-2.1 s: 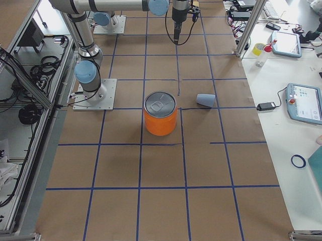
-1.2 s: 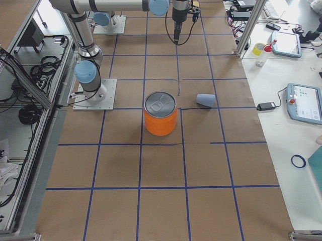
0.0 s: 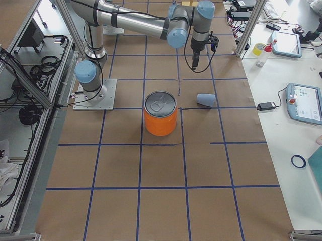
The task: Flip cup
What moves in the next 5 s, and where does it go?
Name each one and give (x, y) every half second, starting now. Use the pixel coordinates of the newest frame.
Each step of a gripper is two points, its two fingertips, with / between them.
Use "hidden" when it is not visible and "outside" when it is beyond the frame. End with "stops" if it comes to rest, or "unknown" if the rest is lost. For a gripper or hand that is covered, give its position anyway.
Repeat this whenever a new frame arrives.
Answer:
light blue cup: (206, 100) (206, 100) (206, 100) (206, 99) (207, 97) (206, 90) (204, 78) (199, 63) (193, 52) (189, 49) (184, 46)
robot's right gripper: (194, 59)/(193, 69) (203, 83)/(204, 94) (203, 94)/(203, 104) (206, 98)/(207, 107) (209, 100)/(209, 103) (210, 94)/(213, 96) (203, 78)/(207, 79) (197, 64)/(200, 64) (190, 50)/(193, 50) (184, 45)/(187, 45) (181, 46)/(184, 46)

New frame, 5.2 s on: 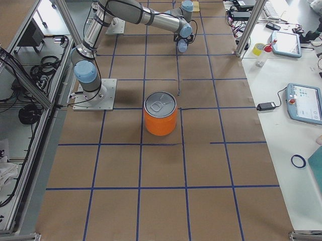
robot's left gripper: outside outside outside outside outside/(171, 0) outside/(171, 0) outside/(171, 1) outside/(173, 3) (175, 3)/(177, 7) (182, 17)/(185, 17) (183, 30)/(186, 28)
robot's right gripper: (180, 46)/(183, 46) (176, 40)/(187, 41) (182, 34)/(194, 36) (185, 29)/(197, 34) (183, 25)/(191, 34) (187, 30)/(186, 40) (185, 41)/(182, 50) (178, 39)/(176, 48) (177, 37)/(174, 46) stops

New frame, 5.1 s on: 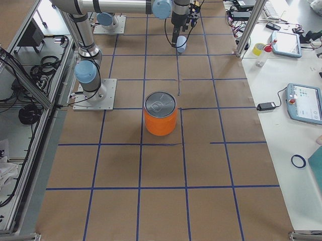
light blue cup: (181, 44) (181, 44) (181, 44) (182, 40) (183, 36) (186, 29) (190, 21) stops
robot's left gripper: (184, 31)/(186, 29) (183, 37)/(185, 35) (183, 39)/(185, 37) (183, 39)/(184, 38) (185, 35)/(185, 35) (187, 25)/(187, 25) (193, 16)/(193, 17) (196, 16)/(196, 16) (195, 18)/(195, 18) (193, 18)/(193, 18) (193, 12)/(194, 16)

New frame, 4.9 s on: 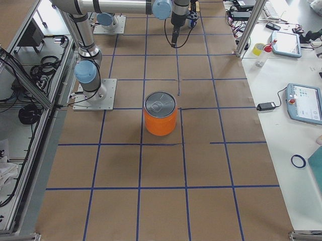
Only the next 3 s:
robot's left gripper: (193, 14)/(194, 17) outside/(188, 6) outside outside stops
robot's right gripper: (175, 37)/(173, 47) (175, 37)/(173, 47) (175, 37)/(173, 47) (175, 37)/(173, 46) (175, 37)/(173, 46) (175, 37)/(175, 46) (180, 34)/(181, 44)

